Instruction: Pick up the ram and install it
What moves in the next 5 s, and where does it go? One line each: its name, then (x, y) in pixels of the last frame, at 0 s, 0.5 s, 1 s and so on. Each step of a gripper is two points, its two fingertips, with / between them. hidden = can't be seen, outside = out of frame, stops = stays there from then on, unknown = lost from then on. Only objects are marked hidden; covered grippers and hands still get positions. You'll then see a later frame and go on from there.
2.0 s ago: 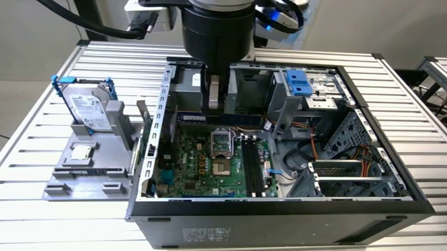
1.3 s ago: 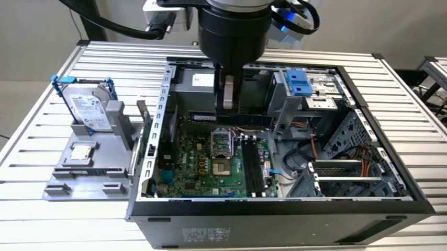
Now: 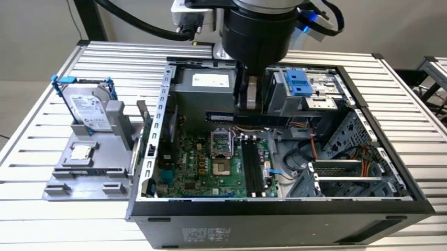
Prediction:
blue RAM stick: (249, 119) (254, 119) (261, 119) (268, 119) (272, 119) (276, 118) (278, 117) (280, 117) (281, 116) stops
gripper: (241, 120)/(241, 120) (246, 119)/(246, 119) (252, 119)/(252, 119) (260, 119)/(260, 119) (265, 119)/(265, 119) (268, 118)/(268, 118) (270, 118)/(270, 118) (274, 117)/(274, 117) stops

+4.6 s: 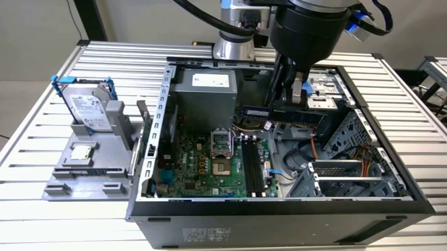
blue RAM stick: (283, 116) (282, 112) (281, 108) (279, 103) (278, 99) stops
gripper: (274, 115)/(274, 115) (274, 112)/(274, 112) (272, 107)/(272, 107) (270, 101)/(270, 101) (270, 98)/(270, 98) stops

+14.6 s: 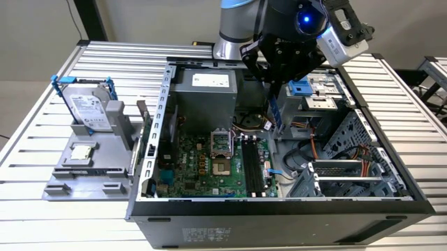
blue RAM stick: (272, 100) (274, 101) (276, 102) (277, 102) (279, 103) (279, 105) (278, 108) (277, 110) (276, 113) (276, 115) (275, 117)
gripper: (271, 97)/(271, 97) (273, 97)/(273, 97) (278, 98)/(278, 98) (279, 100)/(279, 100) (278, 102)/(278, 102) (278, 104)/(278, 104) (277, 106)/(277, 106) (276, 107)/(276, 107) (276, 109)/(276, 109) stops

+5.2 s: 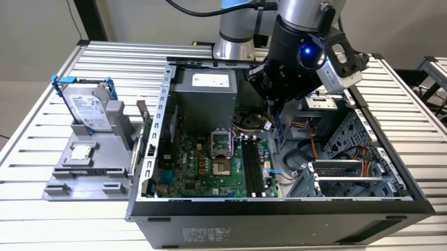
blue RAM stick: (275, 118) (275, 119) (275, 119) (275, 121) (274, 124) (272, 127) (271, 131) (270, 134) (269, 137) (267, 140) (266, 143)
gripper: (275, 112)/(275, 112) (275, 112)/(275, 112) (275, 112)/(275, 112) (274, 113)/(274, 113) (273, 117)/(273, 117) (272, 120)/(272, 120) (271, 123)/(271, 123) (269, 126)/(269, 126) (267, 129)/(267, 129) (266, 131)/(266, 131) (265, 134)/(265, 134)

